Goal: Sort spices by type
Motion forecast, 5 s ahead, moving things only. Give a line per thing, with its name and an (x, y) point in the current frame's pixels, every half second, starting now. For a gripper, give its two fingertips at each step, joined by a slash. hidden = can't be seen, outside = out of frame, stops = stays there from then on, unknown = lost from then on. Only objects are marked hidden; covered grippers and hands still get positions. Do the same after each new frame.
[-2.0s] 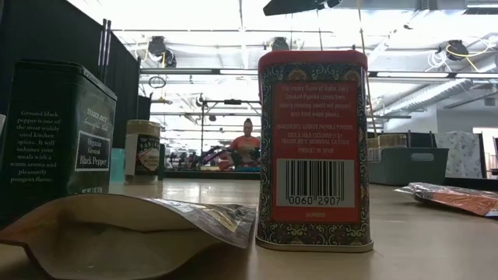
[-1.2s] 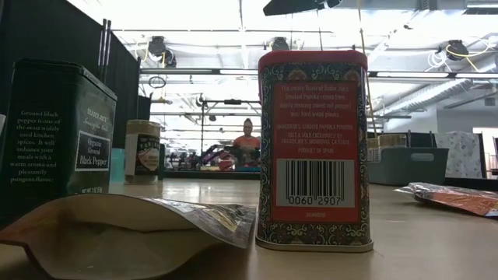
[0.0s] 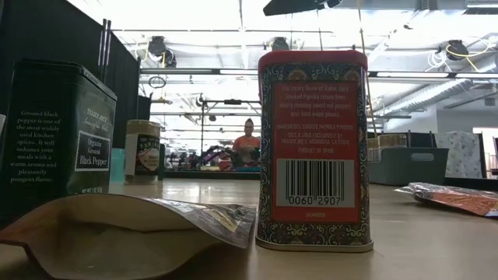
robot's left gripper: outside outside outside outside outside outside outside outside (125, 19)/(125, 19) (103, 54)/(103, 54) (52, 62)/(53, 62)
robot's right gripper: (265, 12)/(275, 12) (265, 12)/(275, 12) (266, 13)/(275, 12) (266, 13)/(275, 12) (266, 13)/(275, 12) (266, 13)/(275, 12) (269, 15)/(280, 14) (296, 11)/(304, 16) (296, 29)/(301, 31) (298, 58)/(299, 59) (304, 66)/(305, 66)

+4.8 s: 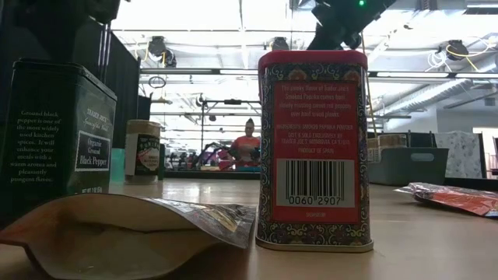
robot's left gripper: (60, 63)/(60, 63) (58, 63)/(59, 63) (115, 74)/(116, 74) (137, 81)/(137, 81) (150, 87)/(148, 84) (140, 112)/(136, 113) (147, 111)/(143, 111) (143, 112)/(138, 112) (141, 112)/(134, 114) (144, 112)/(140, 107) (147, 114)/(142, 110)
robot's right gripper: (301, 63)/(302, 63) (303, 65)/(304, 65) (299, 59)/(300, 60) (314, 68)/(315, 68) (314, 68)/(318, 69) (314, 69)/(321, 71) stops

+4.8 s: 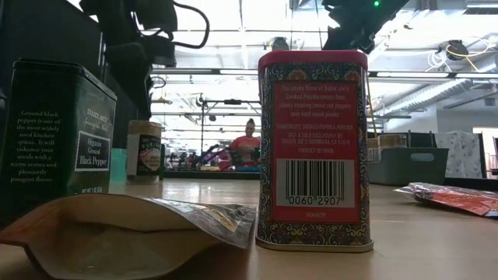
spice jar with tan lid: (144, 152) (144, 152) (144, 152) (144, 152) (162, 126) (185, 94) (214, 65) (257, 51) (275, 47) (286, 27) (287, 19)
robot's left gripper: (146, 114)/(143, 109) (147, 114)/(140, 107) (149, 115)/(139, 107) (143, 119)/(135, 113) (151, 134)/(143, 131) (149, 134)/(143, 132) (211, 43)/(205, 34) (254, 37)/(258, 31) (267, 35)/(274, 28) (276, 13)/outside (277, 7)/outside
robot's right gripper: (314, 70)/(321, 71) (314, 70)/(321, 71) (314, 70)/(321, 71) (314, 70)/(321, 71) (314, 70)/(321, 72) (315, 71)/(322, 72) (298, 56)/(304, 59) (296, 48)/(303, 50) (291, 49)/(298, 49) (293, 57)/(298, 49) (289, 56)/(293, 50)

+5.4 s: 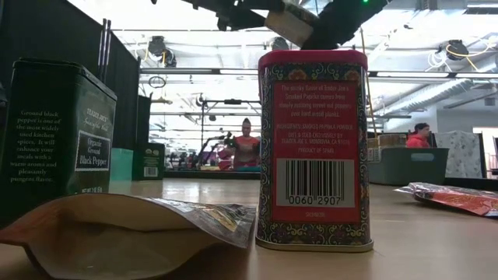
spice jar with tan lid: (293, 24) (330, 33) (356, 13) (356, 14) (355, 15) (354, 16) (352, 16) (336, 22) (314, 31) (321, 34) (324, 34)
robot's left gripper: (269, 18)/(283, 1) (274, 16)/outside (298, 8)/outside (317, 4)/outside (340, 4)/outside (347, 3)/outside (346, 6)/outside (322, 19)/(337, 14) (315, 38)/(328, 38) (321, 32)/(333, 32) (322, 27)/(335, 27)
robot's right gripper: (296, 59)/(301, 55) (320, 67)/(326, 70) (329, 35)/(335, 40) (328, 40)/(334, 43) (327, 40)/(333, 43) (327, 39)/(334, 42) (326, 42)/(333, 47) (339, 48)/(353, 51) (333, 20)/(346, 26) (317, 7)/(330, 18) (318, 11)/(332, 16)

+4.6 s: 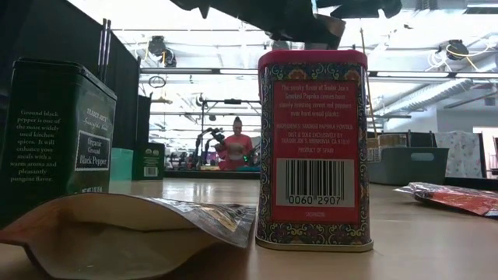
spice jar with tan lid: (323, 34) (324, 35) (326, 35) (330, 35) (350, 49) (374, 71) (380, 76) (385, 82) (392, 90) (402, 101) (402, 114)
robot's left gripper: (321, 30)/(333, 31) (324, 22)/(337, 21) (327, 13)/(342, 12) (322, 22)/(339, 19) (311, 40)/(327, 40) (310, 37)/(326, 37) outside outside outside outside outside
robot's right gripper: (317, 7)/(330, 18) (317, 11)/(331, 17) (317, 13)/(328, 17) (320, 11)/(329, 16) (333, 20)/(345, 24) (368, 58)/(384, 64) (395, 68)/(414, 73) (401, 75)/(422, 74) (366, 67)/(383, 68) (382, 94)/(399, 90) (383, 105)/(400, 101)

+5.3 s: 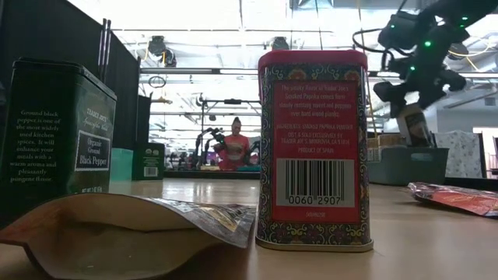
spice jar with tan lid: (415, 127) (405, 120) (405, 135) (408, 141) (409, 148) (408, 156) stops
robot's left gripper: outside outside outside outside outside outside outside (253, 23)/(254, 13) (279, 54)/(284, 40) (287, 113)/(297, 109) (284, 148)/(293, 151)
robot's right gripper: (395, 117)/(414, 114) (390, 105)/(409, 106) (389, 122)/(408, 121) (393, 130)/(413, 129) (392, 135)/(415, 134) (392, 136)/(418, 135) (366, 100)/(387, 105) (338, 62)/(347, 74) (343, 62)/(350, 72) (345, 66)/(352, 76) (345, 67)/(352, 76)

